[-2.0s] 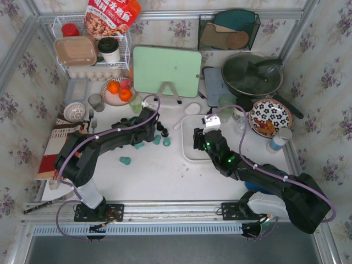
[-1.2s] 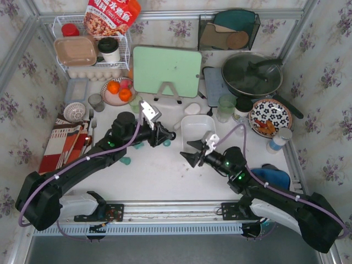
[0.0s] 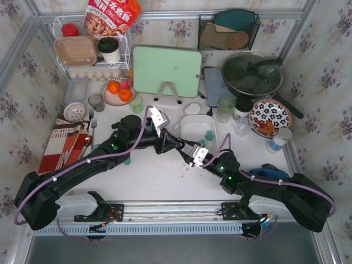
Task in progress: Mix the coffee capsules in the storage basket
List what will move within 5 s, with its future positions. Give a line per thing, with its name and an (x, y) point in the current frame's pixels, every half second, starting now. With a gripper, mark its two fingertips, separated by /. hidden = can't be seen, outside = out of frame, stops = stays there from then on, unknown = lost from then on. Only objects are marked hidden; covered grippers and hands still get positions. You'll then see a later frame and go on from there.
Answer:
robot's left gripper: (178, 140)/(180, 144) (175, 137)/(179, 143) (163, 129)/(171, 137) (147, 135)/(156, 138) (154, 137)/(161, 139) (155, 139)/(161, 141) (150, 135)/(160, 138) (151, 135)/(161, 136) (153, 134)/(161, 134) (155, 134)/(159, 134) (159, 130)/(163, 132)
robot's right gripper: (175, 145)/(179, 138) (176, 142)/(176, 141) (186, 132)/(191, 129) (193, 130)/(203, 127) (192, 133)/(204, 130) (192, 132)/(203, 129) (191, 132)/(202, 129) (190, 132)/(201, 129) (190, 133)/(200, 129) stops

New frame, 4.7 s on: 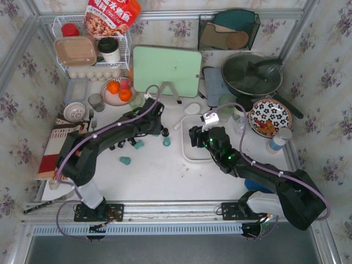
teal coffee capsule: (156, 133) hidden hidden hidden (195, 135) (197, 138) (198, 141) (198, 141) (198, 141) (198, 141) hidden
robot's left gripper: (154, 131)/(159, 131) (165, 135)/(168, 138) (175, 135)/(178, 141) (178, 136)/(180, 141) (170, 123)/(181, 141) (150, 128)/(167, 134) (157, 137)/(170, 139) (161, 139)/(171, 141) (165, 139)/(168, 140) (167, 139)/(170, 142) (177, 139)/(179, 143)
robot's right gripper: (190, 133)/(200, 129) (185, 126)/(194, 121) (176, 135)/(183, 130) (176, 138)/(181, 135) (184, 133)/(188, 132) (196, 137)/(205, 135) (194, 136)/(212, 132) (197, 134)/(216, 132) (199, 133)/(215, 131) (185, 130)/(199, 125) (174, 142)/(185, 134)

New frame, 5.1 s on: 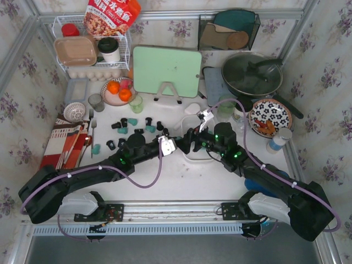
black coffee capsule: (165, 133) (165, 133) (165, 133) hidden hidden hidden hidden hidden (168, 135) (178, 138) (180, 138)
robot's left gripper: (178, 139)/(179, 143) (178, 139)/(180, 144) (175, 132)/(180, 143) (161, 126)/(170, 135) (153, 128)/(164, 131) (160, 129)/(171, 131) (163, 130)/(170, 132) (164, 130)/(169, 132) (164, 131)/(168, 134) (179, 138)/(181, 143) (179, 135)/(182, 141)
robot's right gripper: (174, 142)/(184, 135) (174, 142)/(182, 137) (177, 139)/(183, 136) (193, 133)/(201, 132) (195, 134)/(210, 131) (197, 132)/(212, 130) (195, 131)/(210, 129) (194, 132)/(208, 130) (190, 129)/(205, 126) (178, 134)/(191, 128) (174, 138)/(186, 132)

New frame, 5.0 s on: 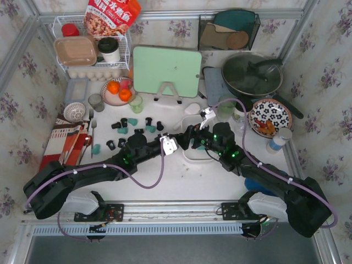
black coffee capsule: (180, 138) (181, 137) (183, 136) hidden hidden (195, 139) (195, 139) (195, 139) (195, 139) hidden hidden
teal coffee capsule: hidden hidden hidden hidden hidden (125, 161) (126, 161) (127, 160) (127, 159) hidden (171, 141)
robot's left gripper: (179, 135)/(182, 140) (179, 134)/(181, 140) (172, 125)/(182, 144) (141, 128)/(158, 136) (125, 143)/(142, 144) (124, 152)/(137, 152) (116, 161)/(132, 159) (123, 161)/(133, 160) (127, 158)/(133, 158) (142, 148)/(148, 150) (171, 139)/(174, 145)
robot's right gripper: (174, 137)/(185, 132) (175, 137)/(182, 134) (190, 130)/(199, 128) (191, 138)/(203, 136) (194, 136)/(208, 134) (198, 133)/(213, 131) (196, 133)/(210, 131) (194, 134)/(209, 131) (194, 134)/(208, 132) (193, 134)/(207, 131) (180, 133)/(190, 128)

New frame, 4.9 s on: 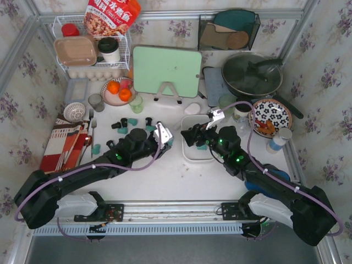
teal coffee capsule: (170, 141) (179, 137) (184, 135) (193, 145) (196, 153) (190, 154) stops
teal coffee capsule: hidden hidden hidden hidden (139, 145) hidden (141, 145) hidden hidden hidden (163, 165)
robot's left gripper: (168, 141)/(171, 146) (177, 137)/(180, 144) (178, 133)/(183, 143) (157, 123)/(172, 137) (123, 139)/(142, 141) (130, 147)/(146, 144) (133, 146)/(145, 141) (137, 144)/(146, 141) (169, 136)/(176, 143) (178, 139)/(182, 149) (183, 139)/(187, 150)
robot's right gripper: (182, 131)/(193, 126) (175, 139)/(183, 134) (178, 138)/(182, 135) (195, 135)/(201, 134) (196, 136)/(214, 134) (197, 134)/(215, 131) (195, 135)/(212, 132) (195, 135)/(211, 132) (188, 128)/(203, 123) (178, 140)/(187, 134) (177, 145)/(184, 140)

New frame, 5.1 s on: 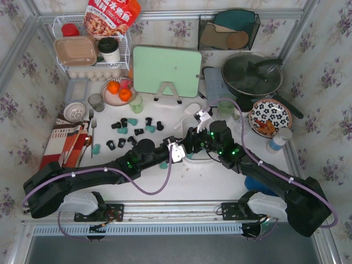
teal coffee capsule: (163, 165) (160, 167) (157, 168) (157, 168) (156, 167) (156, 166) hidden hidden (185, 136) (198, 137) hidden
robot's left gripper: (184, 139)/(187, 149) (158, 134)/(172, 147) (140, 161)/(156, 163) (147, 164)/(160, 164) (150, 169)/(158, 168) (154, 161)/(161, 161) (173, 143)/(178, 149) (179, 135)/(184, 142) (178, 128)/(187, 142) (147, 121)/(164, 129) (122, 141)/(139, 140)
robot's right gripper: (177, 144)/(183, 141) (191, 135)/(202, 131) (196, 134)/(208, 131) (194, 136)/(206, 132) (193, 137)/(204, 133) (193, 137)/(204, 133) (183, 138)/(193, 133) (179, 138)/(187, 134) (183, 135)/(184, 135) (200, 136)/(204, 135) (196, 136)/(206, 134)

